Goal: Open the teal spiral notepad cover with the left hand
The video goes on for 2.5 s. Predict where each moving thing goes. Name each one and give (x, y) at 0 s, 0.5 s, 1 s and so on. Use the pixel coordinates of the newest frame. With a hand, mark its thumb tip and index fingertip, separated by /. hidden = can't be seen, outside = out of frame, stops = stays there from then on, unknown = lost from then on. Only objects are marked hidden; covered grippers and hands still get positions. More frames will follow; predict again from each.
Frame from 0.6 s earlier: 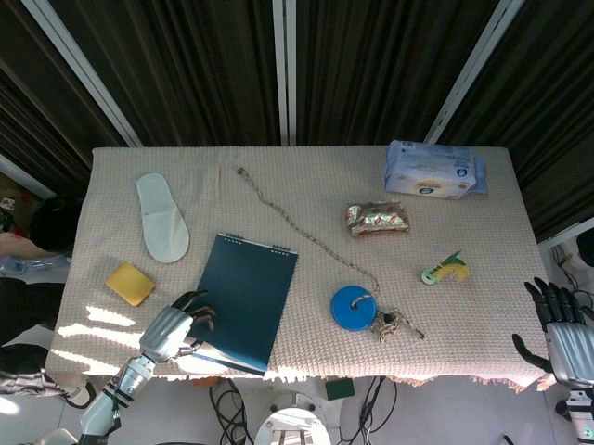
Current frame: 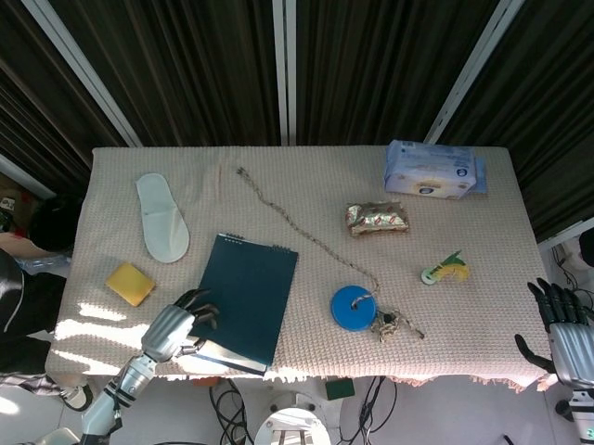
teal spiral notepad: (239, 302) (239, 302) (246, 280) (251, 260) stops
left robot hand: (204, 340)/(215, 326) (232, 275)/(236, 265) (251, 205)/(253, 188) (246, 163)/(238, 132) (227, 181)/(214, 135) (179, 275)/(167, 226)
right robot hand: (517, 336)/(528, 283) (520, 334)/(532, 283) (528, 329)/(542, 278) (530, 326)/(546, 275) (527, 325)/(543, 275) (521, 326)/(537, 275)

